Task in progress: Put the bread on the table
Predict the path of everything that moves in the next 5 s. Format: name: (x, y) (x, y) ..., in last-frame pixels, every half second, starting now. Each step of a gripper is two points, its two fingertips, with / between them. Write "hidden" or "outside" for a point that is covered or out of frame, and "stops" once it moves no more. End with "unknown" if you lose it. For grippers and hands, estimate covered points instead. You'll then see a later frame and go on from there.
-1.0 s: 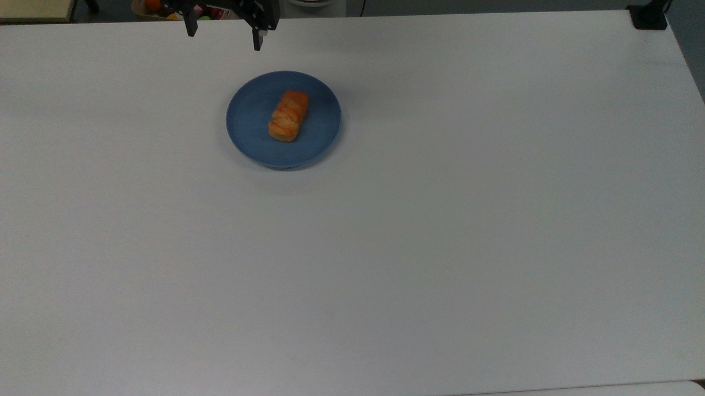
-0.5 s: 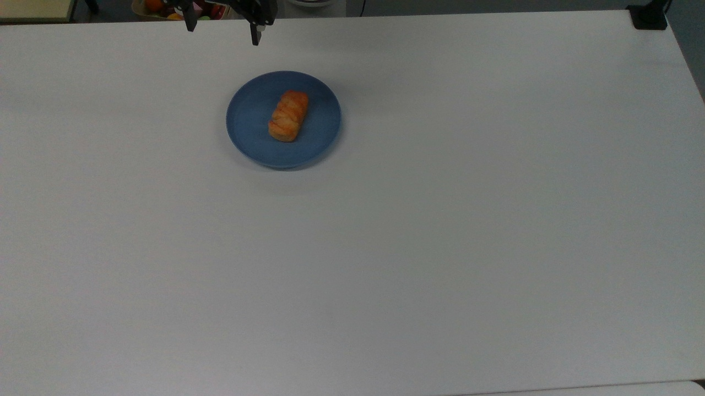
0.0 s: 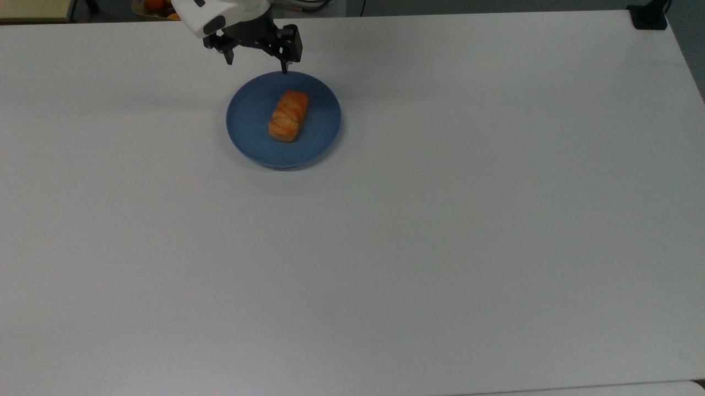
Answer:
golden bread roll: (289, 116) (289, 116) (290, 117) (289, 116) (279, 99) (292, 77) (361, 57) (447, 67) (465, 99) (463, 110) (463, 110)
gripper: (236, 66)/(285, 76) (259, 100)/(303, 112) (277, 124)/(310, 134) (290, 130)/(297, 133) (277, 110)/(283, 112) (268, 79)/(275, 81) (350, 65)/(357, 66) (454, 71)/(462, 72) (465, 134)/(484, 134) (450, 138)/(492, 143) (448, 134)/(495, 139)

